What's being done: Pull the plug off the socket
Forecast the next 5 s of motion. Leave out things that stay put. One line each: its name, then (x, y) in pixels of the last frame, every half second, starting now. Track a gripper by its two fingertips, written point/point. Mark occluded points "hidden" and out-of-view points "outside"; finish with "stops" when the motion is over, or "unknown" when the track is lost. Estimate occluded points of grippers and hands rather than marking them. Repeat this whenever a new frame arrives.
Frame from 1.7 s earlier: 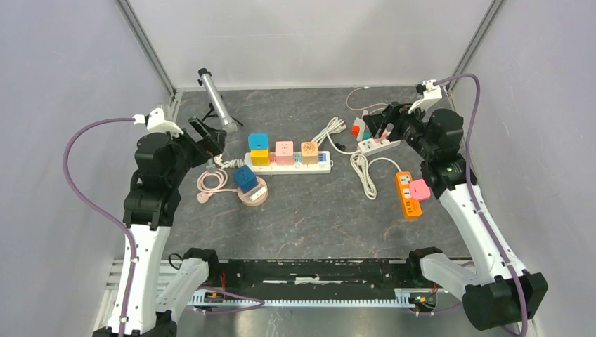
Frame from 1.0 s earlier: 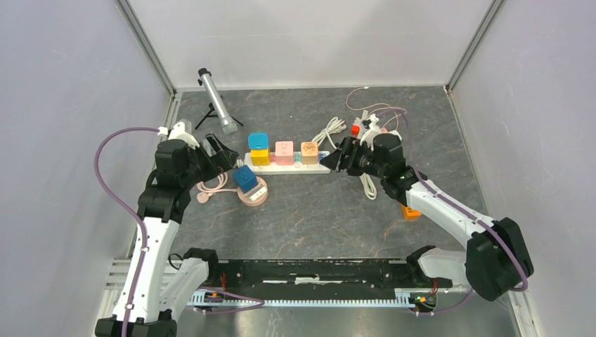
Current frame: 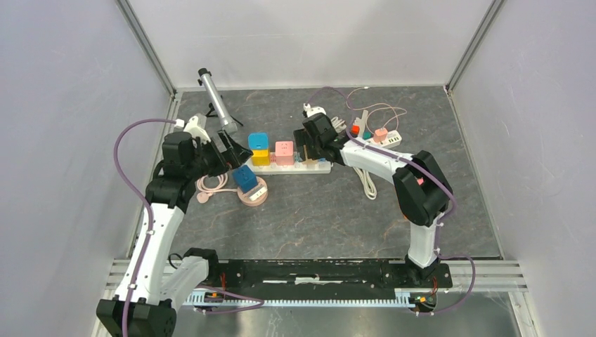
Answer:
tan cube plug: (309, 153) (317, 158) (324, 162) (330, 166) stops
pink cube plug: (284, 153) (292, 157) (299, 161) (304, 164) stops
flat light blue plug: (259, 141) hidden hidden hidden hidden hidden hidden hidden hidden (280, 150) (280, 150)
yellow cube plug: (260, 155) (268, 158) (276, 162) (281, 165) hidden hidden (281, 165) hidden hidden hidden hidden
long white power strip: (288, 163) (295, 167) (302, 171) (307, 174) stops
robot's left gripper: (231, 160)/(251, 152) (260, 161)/(280, 155) (283, 164)/(302, 159) (294, 160)/(307, 157) (291, 167)/(303, 164) (291, 165)/(307, 163) (296, 162)/(306, 160) stops
robot's right gripper: (302, 154)/(322, 149) (307, 158)/(324, 154) (320, 172)/(340, 167) (322, 167)/(340, 164) stops

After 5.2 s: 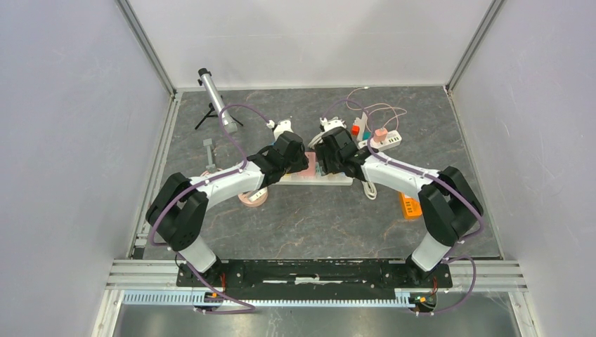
tan cube plug: (331, 165) hidden hidden hidden (365, 216) (371, 220) (371, 212) stops
robot's left gripper: (298, 165)/(307, 163) (298, 165)/(307, 163) (298, 164)/(308, 162) (296, 163)/(321, 161) (274, 145)/(300, 143) (256, 149)/(284, 148) (256, 147)/(284, 146) (261, 142)/(289, 138) (261, 153)/(286, 147) (261, 168)/(285, 164) (268, 166)/(290, 164)
robot's right gripper: (322, 167)/(338, 162) (322, 167)/(339, 162) (334, 130)/(353, 127) (357, 169)/(374, 167) (356, 213)/(371, 209) (362, 220)/(378, 216) (360, 218)/(384, 211) (338, 168)/(360, 162) (299, 161)/(321, 158) (297, 165)/(318, 162) (298, 165)/(314, 163)

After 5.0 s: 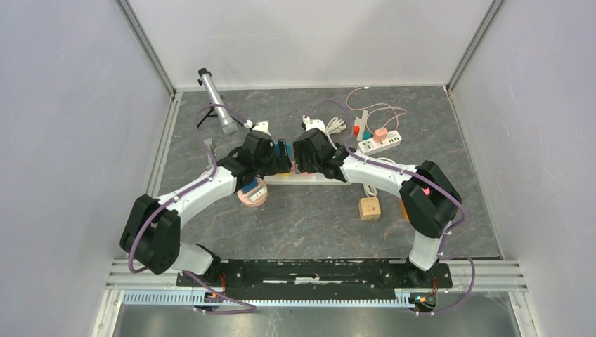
pink cube plug: (306, 164) (305, 163) (305, 163) (305, 162) (311, 156) (321, 145) (336, 148) (344, 199) (347, 218) stops
robot's left gripper: (268, 166)/(290, 163) (270, 165)/(289, 163) (271, 166)/(288, 164) (271, 166)/(288, 164) (271, 166)/(288, 164) (271, 166)/(288, 164) (267, 167)/(291, 165) (264, 157)/(289, 154) (260, 155)/(285, 153) stops
robot's right gripper: (298, 166)/(314, 163) (297, 164)/(313, 161) (296, 165)/(312, 161) (296, 166)/(312, 162) (296, 165)/(313, 161) (298, 159)/(315, 155) (333, 149)/(351, 146) (336, 202)/(351, 195) (342, 221)/(356, 215) (335, 218)/(355, 210) (324, 189)/(345, 180)

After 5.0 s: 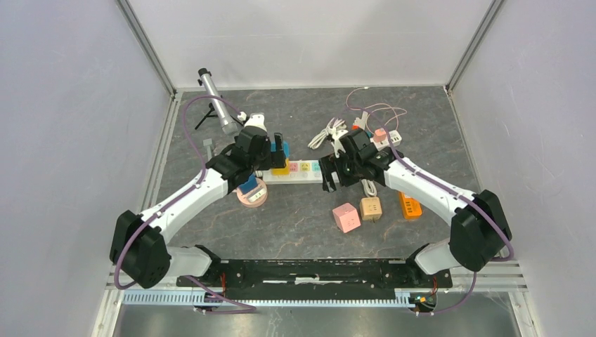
robot's left gripper: (258, 157)/(284, 156) (265, 160)/(290, 160) (263, 159)/(284, 158) (257, 159)/(270, 155) (266, 165)/(274, 161) (271, 163)/(274, 162) stops
robot's right gripper: (324, 188)/(345, 179) (323, 171)/(342, 166) (296, 159)/(309, 152) (276, 150)/(285, 142) (279, 151)/(282, 145) (279, 151)/(280, 148) (275, 158)/(279, 149) (277, 152)/(277, 151) (278, 152)/(279, 150) (278, 151)/(279, 150) (274, 146)/(275, 144)

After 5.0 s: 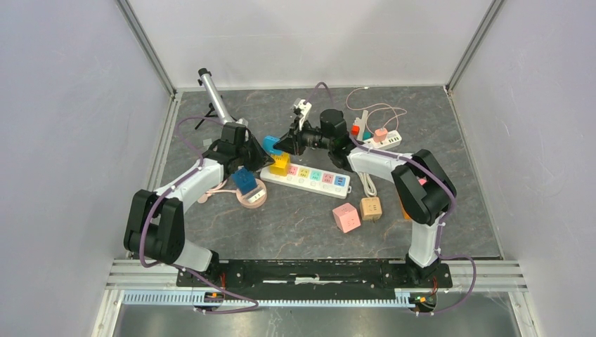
flat light blue plug: (274, 145) (283, 134) (301, 151) (310, 223) (316, 229) stops
robot's left gripper: (272, 162)/(273, 162) (267, 164)/(272, 161) (253, 153)/(272, 145) (234, 149)/(259, 141) (229, 150)/(254, 143) (242, 152)/(266, 148) (265, 151)/(289, 152) (265, 159)/(289, 163) (271, 163)/(287, 166) stops
robot's right gripper: (274, 146)/(275, 144) (285, 134)/(287, 132) (304, 148)/(305, 146) (310, 221)/(310, 219) (317, 229)/(319, 220) (314, 211)/(323, 196) (312, 172)/(333, 160) (325, 185)/(346, 175) (324, 183)/(343, 175) (320, 181)/(338, 173) (320, 181)/(336, 174)

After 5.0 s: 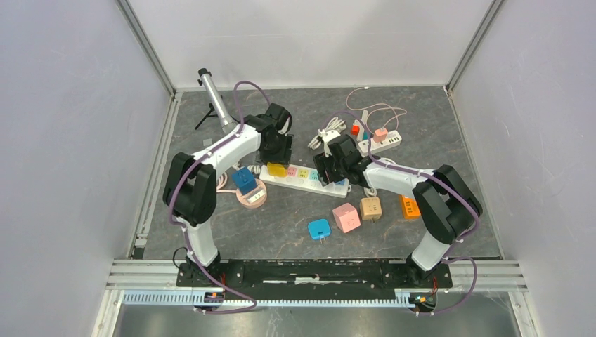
yellow cube plug: (277, 165) (276, 164) (277, 161) (284, 153) (291, 145) stops
robot's left gripper: (271, 165)/(287, 167) (270, 165)/(286, 166) (270, 161)/(286, 163) (275, 141)/(292, 143) (284, 142)/(299, 140) (286, 149)/(300, 145) (277, 145)/(298, 140) (264, 129)/(287, 126) (229, 156)/(255, 152) (213, 172)/(240, 164) (212, 181)/(238, 173)
robot's right gripper: (320, 181)/(336, 174) (320, 181)/(336, 174) (318, 181)/(333, 173) (316, 180)/(332, 172) (323, 155)/(344, 147) (327, 155)/(348, 149) (326, 156)/(347, 149) (319, 159)/(338, 155) (279, 176)/(295, 178) (258, 196)/(275, 202) (257, 191)/(269, 198)

